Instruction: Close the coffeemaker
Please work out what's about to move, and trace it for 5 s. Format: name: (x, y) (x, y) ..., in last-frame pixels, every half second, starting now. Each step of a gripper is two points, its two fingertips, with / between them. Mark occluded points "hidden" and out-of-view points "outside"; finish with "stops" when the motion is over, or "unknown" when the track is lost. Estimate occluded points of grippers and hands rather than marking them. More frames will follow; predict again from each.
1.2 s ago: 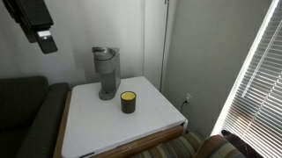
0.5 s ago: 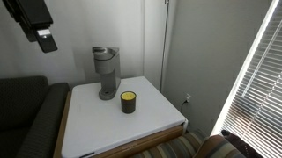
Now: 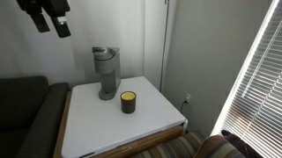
gripper: (66, 36)/(47, 32) (87, 33)/(64, 31) (97, 32)/(76, 32) (98, 32)/(77, 32) (98, 34)/(77, 33) (99, 38)/(87, 38) (101, 39)/(99, 39) (100, 43)/(100, 43) (100, 43)/(100, 43) (100, 45)/(99, 45) (99, 48)/(99, 48)

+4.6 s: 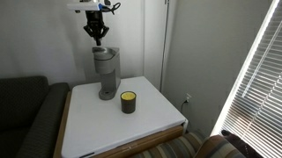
gripper: (99, 45)/(99, 45) (99, 48)/(99, 48) (99, 49)/(99, 49) (99, 56)/(99, 56) (99, 56)/(99, 56) (99, 55)/(99, 55) (99, 56)/(99, 56) (97, 63)/(97, 63) (94, 53)/(94, 53) (88, 42)/(88, 42) (89, 41)/(86, 41)

